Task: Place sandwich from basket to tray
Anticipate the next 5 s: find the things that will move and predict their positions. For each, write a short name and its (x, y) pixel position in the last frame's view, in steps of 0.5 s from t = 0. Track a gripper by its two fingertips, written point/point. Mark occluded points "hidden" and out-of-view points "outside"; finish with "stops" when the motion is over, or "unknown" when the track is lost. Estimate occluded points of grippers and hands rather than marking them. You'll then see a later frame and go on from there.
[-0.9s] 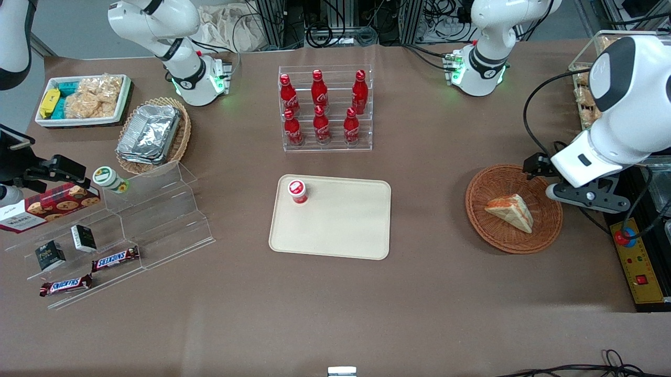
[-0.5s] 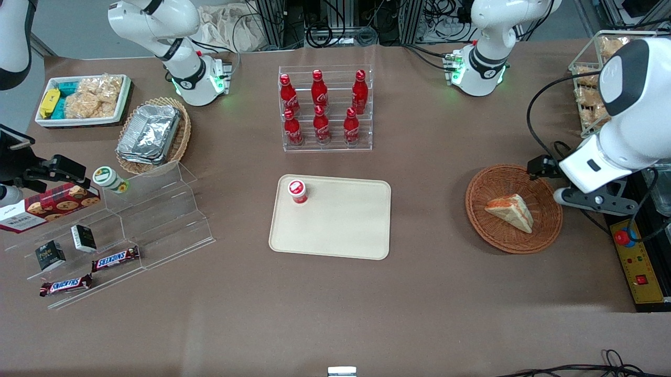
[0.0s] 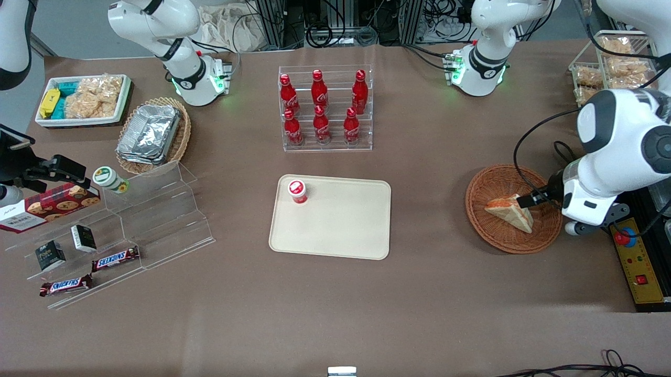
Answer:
triangular sandwich: (511, 213) (511, 213) (511, 213) (507, 212) (503, 211) (484, 210) hidden hidden (372, 225) stops
gripper: (522, 207)/(551, 193) (511, 217)/(528, 196) (513, 227)/(524, 204) (508, 225)/(515, 210) (518, 216)/(523, 210) (481, 208)/(488, 207) (382, 208)/(388, 208) (369, 219)/(378, 219) (362, 228)/(390, 227) (413, 222)/(447, 220) (475, 191)/(512, 194)

